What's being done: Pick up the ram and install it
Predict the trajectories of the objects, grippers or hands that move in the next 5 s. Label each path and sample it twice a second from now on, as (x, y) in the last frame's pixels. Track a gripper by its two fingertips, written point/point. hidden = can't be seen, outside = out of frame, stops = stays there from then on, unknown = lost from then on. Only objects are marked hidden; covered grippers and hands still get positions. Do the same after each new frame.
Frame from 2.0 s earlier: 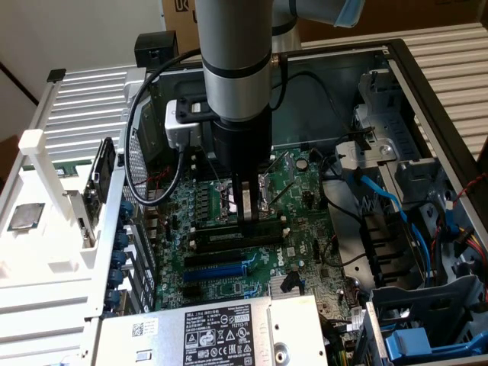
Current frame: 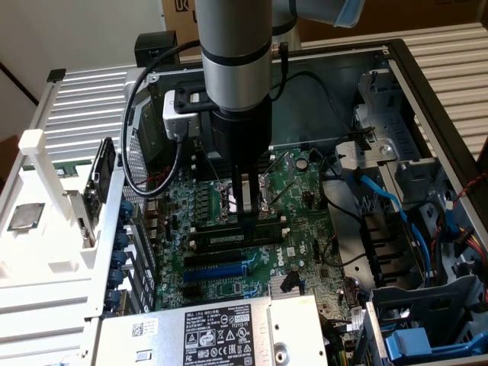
black robot gripper: (249, 237)/(248, 220) (249, 235)/(247, 218) (248, 234)/(247, 216) (248, 234)/(247, 216) (248, 233)/(246, 216) (248, 233)/(246, 216) (248, 230)/(247, 220) (248, 228)/(247, 222) (248, 227)/(247, 223) (246, 227)/(245, 222) (243, 227)/(243, 222)

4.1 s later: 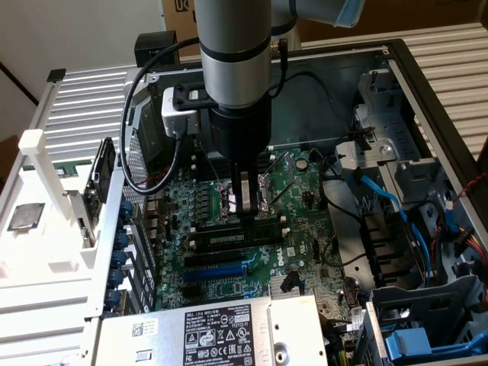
black robot gripper: (248, 227)/(247, 223) (245, 227)/(245, 222) (243, 227)/(242, 222) (241, 226)/(240, 222) stops

